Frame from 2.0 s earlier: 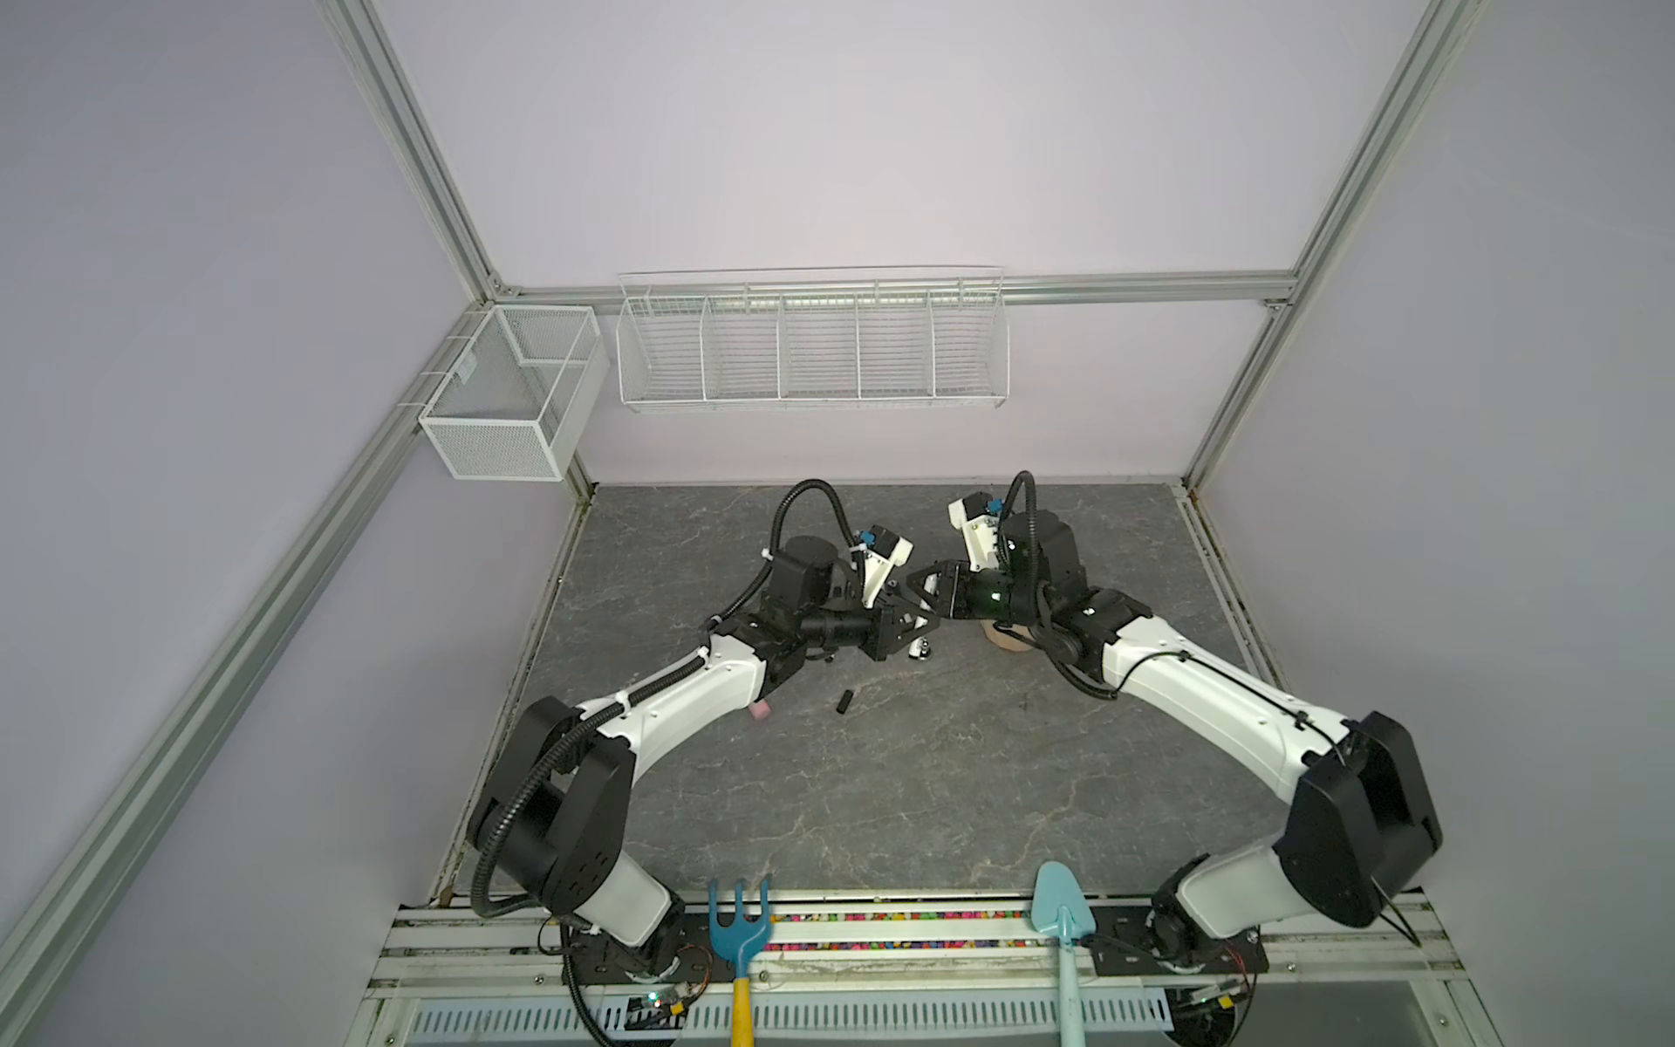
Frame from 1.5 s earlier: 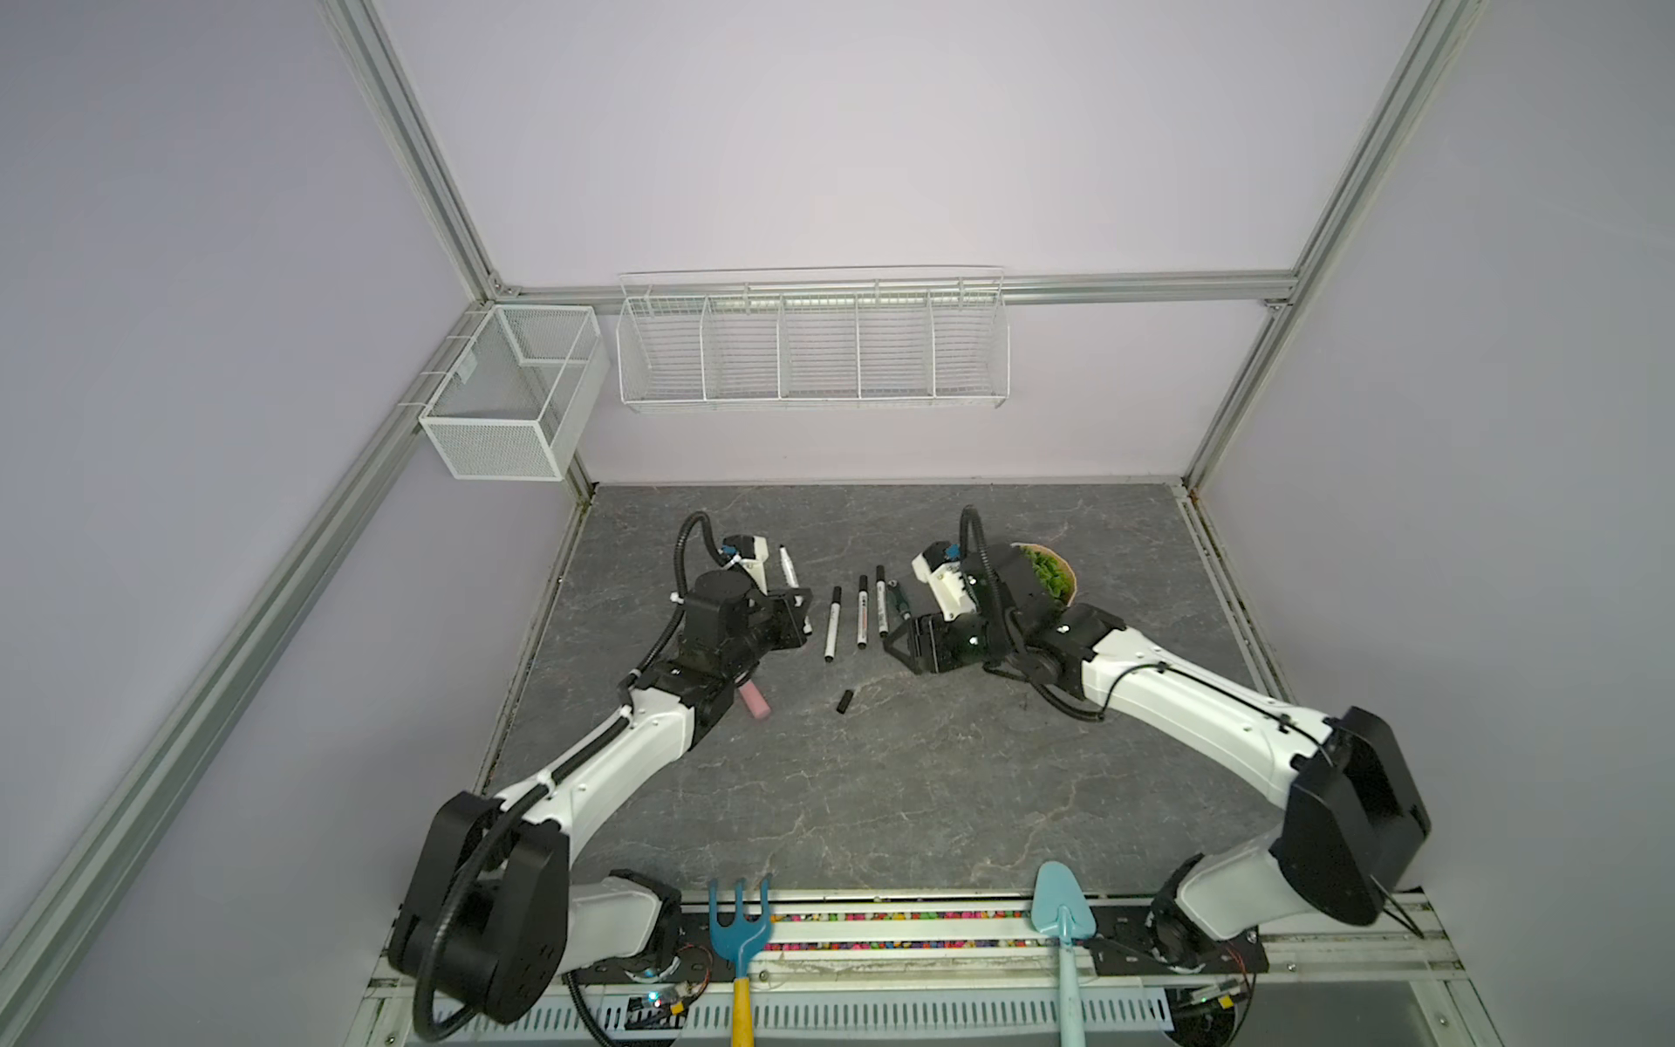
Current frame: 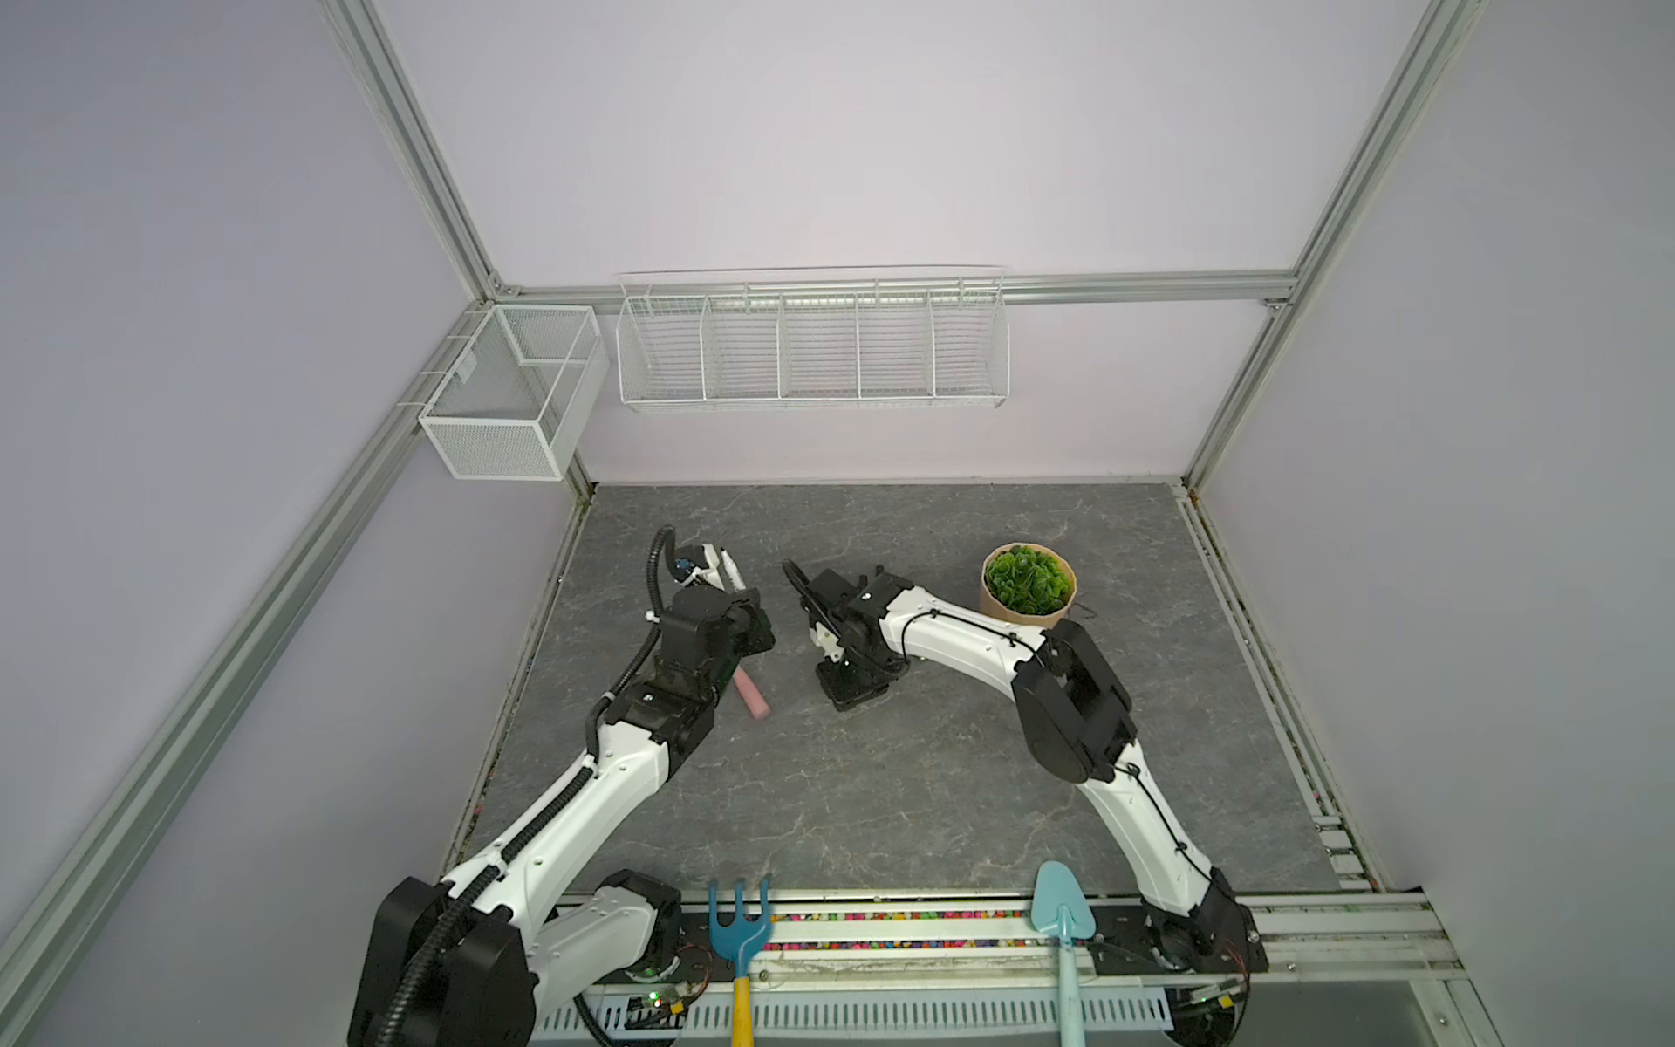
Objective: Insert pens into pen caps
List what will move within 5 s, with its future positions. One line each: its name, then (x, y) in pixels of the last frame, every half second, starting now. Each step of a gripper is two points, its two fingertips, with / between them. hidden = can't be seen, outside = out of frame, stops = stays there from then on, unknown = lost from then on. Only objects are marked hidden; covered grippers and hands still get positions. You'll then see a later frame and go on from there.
white marker pen: (743, 592) (750, 592) (768, 598) (818, 616) (841, 618) (863, 621) (877, 623) stops
black pen cap: hidden hidden (857, 677) (892, 626) (888, 602) (884, 577) stops
robot's left gripper: (746, 597)/(753, 595) (756, 597)/(762, 595) (764, 601)/(771, 599) (843, 628)/(849, 629) (884, 632)/(888, 634) stops
robot's right gripper: (840, 706)/(856, 698) (833, 696)/(852, 687) (843, 685)/(849, 682) (901, 594)/(907, 594) (883, 549)/(887, 549) (875, 551)/(879, 551) (880, 557)/(884, 557) (881, 560)/(885, 560) stops

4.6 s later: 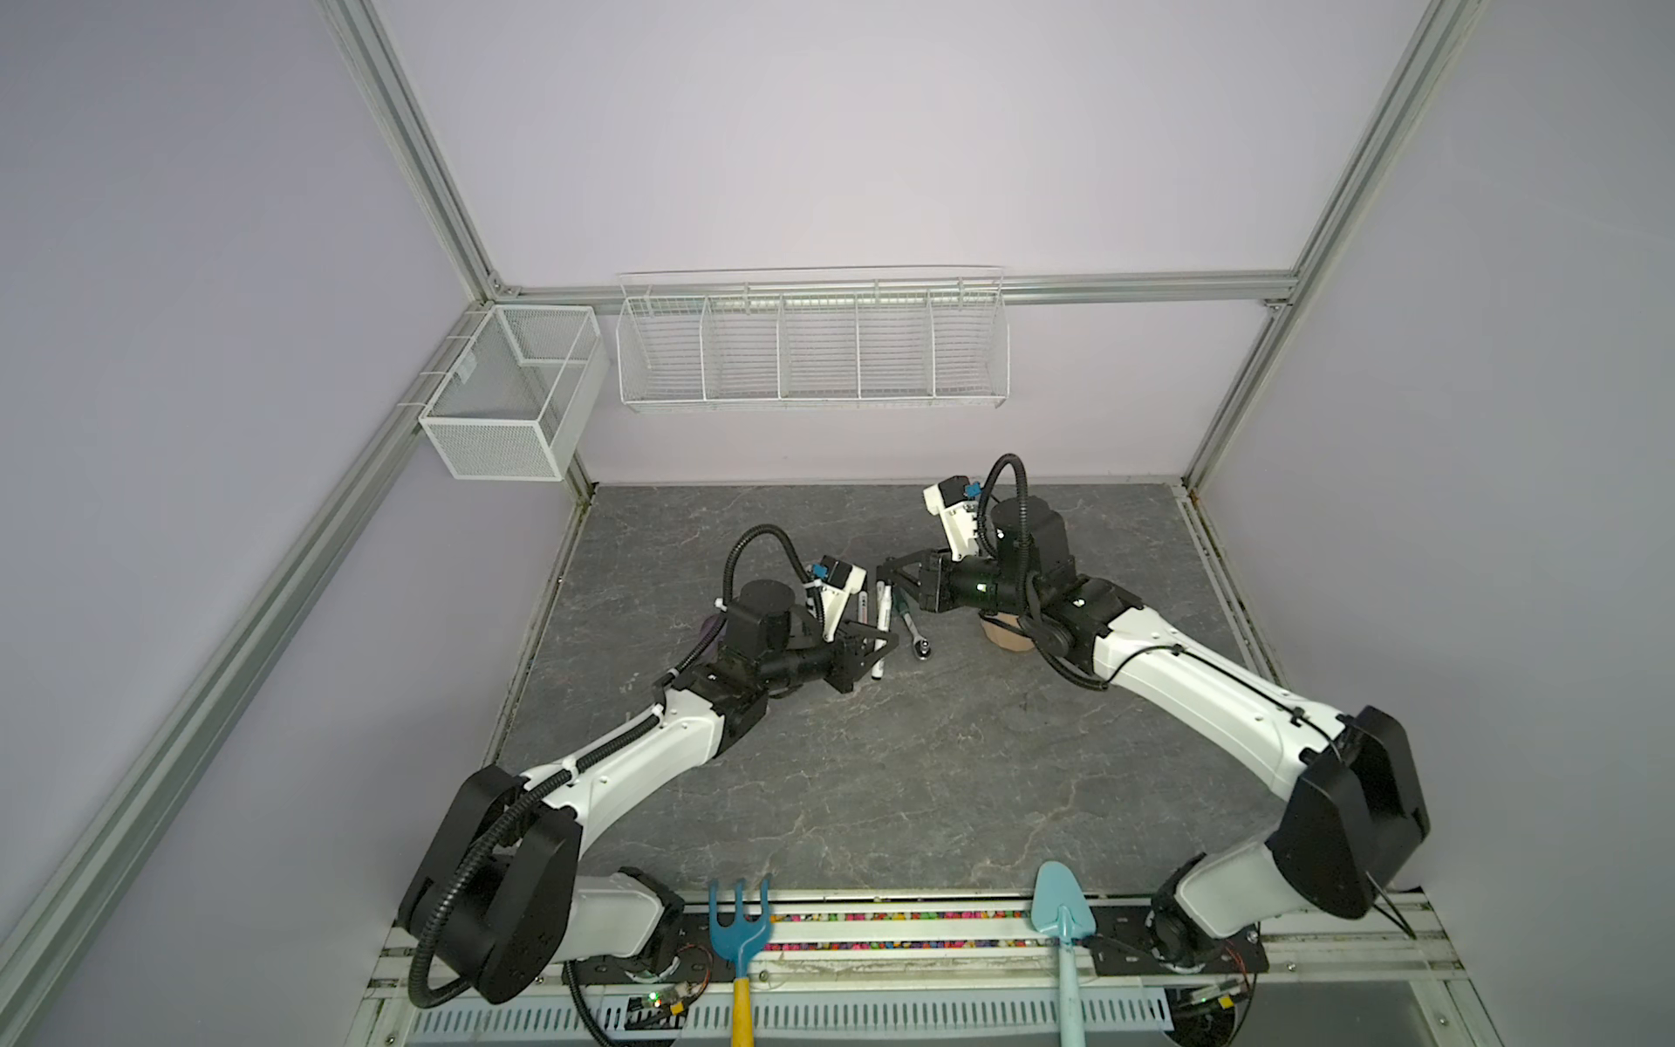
white marker pen: (882, 628) (882, 632) (882, 637) (882, 641) (883, 641) (885, 642) (884, 640) (878, 617) (867, 596) (883, 616) (884, 619)
robot's left gripper: (889, 636)/(894, 638) (889, 639)/(894, 642) (890, 645)/(894, 647) (890, 647)/(894, 649) (890, 650)/(895, 652) (891, 647)/(895, 649) (892, 645)/(896, 647) (872, 593)/(878, 596) (878, 595)/(883, 599) (892, 617)/(897, 621) (893, 624)/(898, 628)
robot's right gripper: (884, 569)/(888, 569) (882, 574)/(887, 573) (885, 580)/(889, 580) (879, 584)/(884, 583) (883, 587)/(887, 586) (884, 594)/(889, 593) (882, 597)/(886, 595) (880, 617)/(890, 611) (883, 614)/(904, 604) (872, 570)/(887, 565) (871, 572)/(879, 570)

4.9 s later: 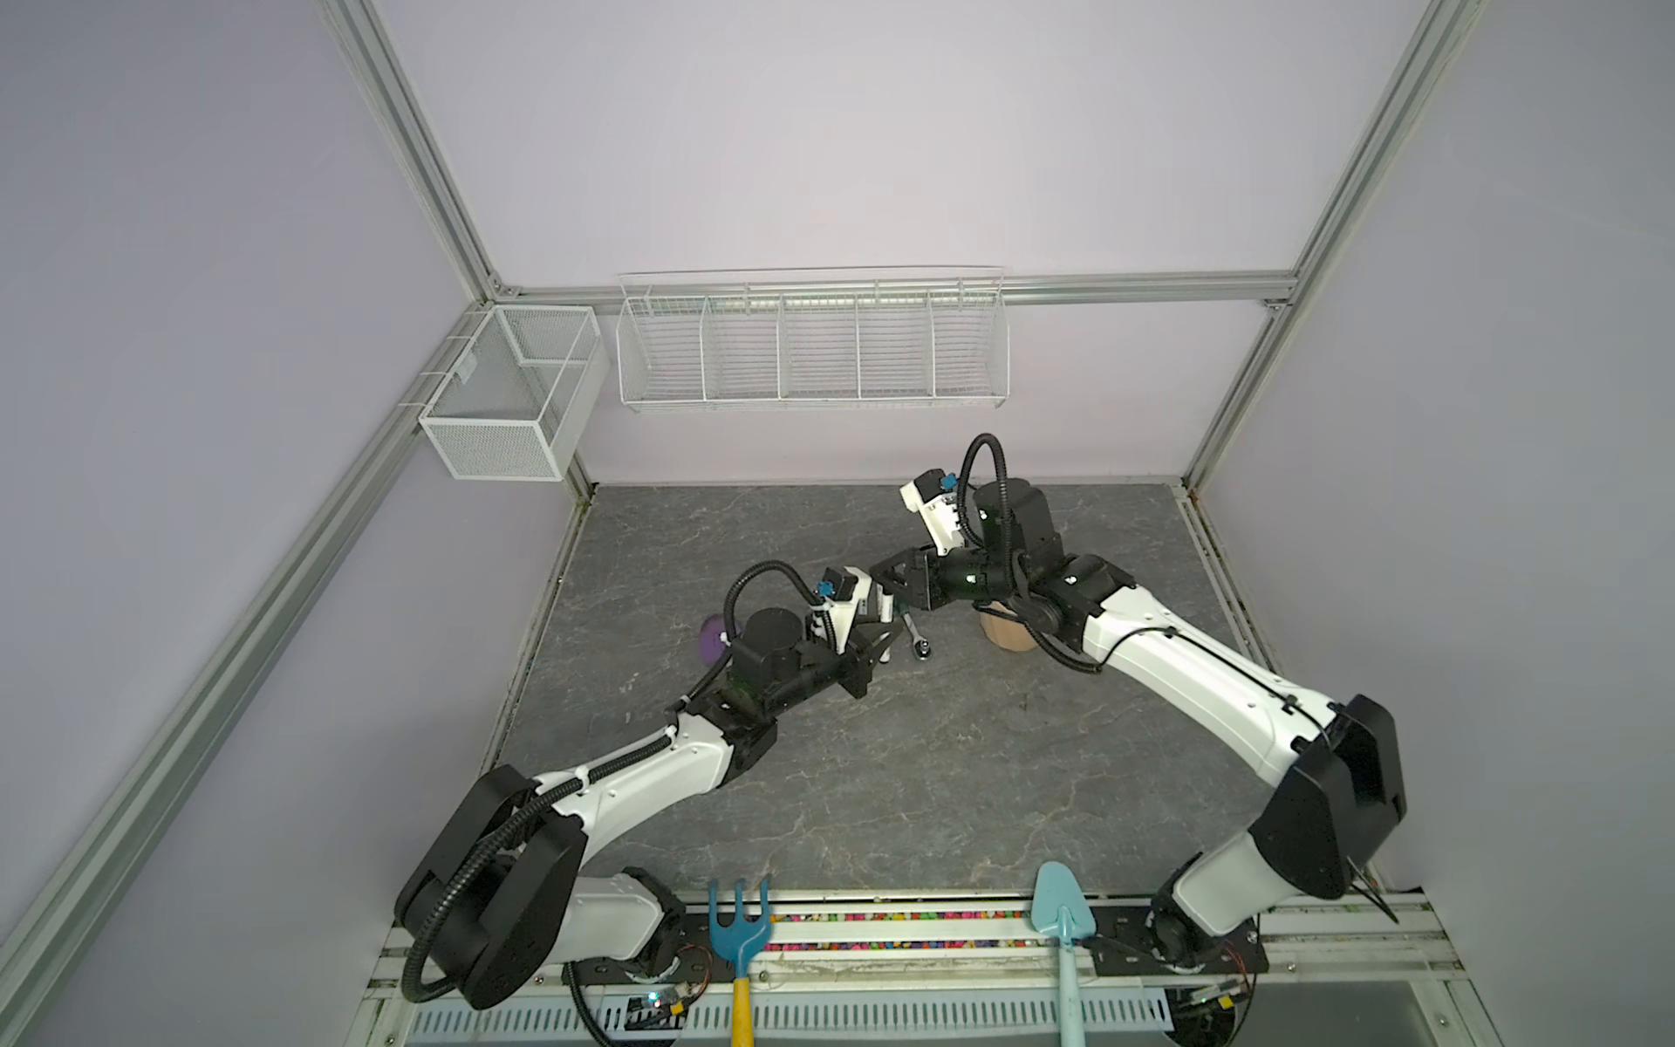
white marker pen: (885, 618) (882, 626) (877, 628) (872, 631) (874, 644) (827, 607) (796, 618) (815, 627) (835, 636) (826, 636) (817, 636)
black pen cap: (885, 581) (885, 586) (882, 599) (882, 599) (885, 605) (822, 573) hidden hidden (832, 605) (823, 605) (814, 605)
robot's left gripper: (893, 622)/(899, 626) (887, 627)/(893, 630) (879, 634)/(884, 637) (870, 633)/(875, 635) (878, 644)/(882, 646) (829, 619)/(834, 619) (798, 625)/(803, 624) (821, 639)/(843, 635) (755, 592)/(800, 584) (600, 649)/(666, 622) (613, 639)/(678, 619)
robot's right gripper: (871, 571)/(882, 568) (871, 580)/(876, 579) (868, 599)/(873, 598) (862, 601)/(867, 599) (875, 601)/(879, 601) (907, 556)/(945, 563) (952, 589)/(998, 601) (1054, 621)/(1111, 647) (1146, 656)/(1211, 682) (1102, 629)/(1160, 635) (1091, 622)/(1146, 624)

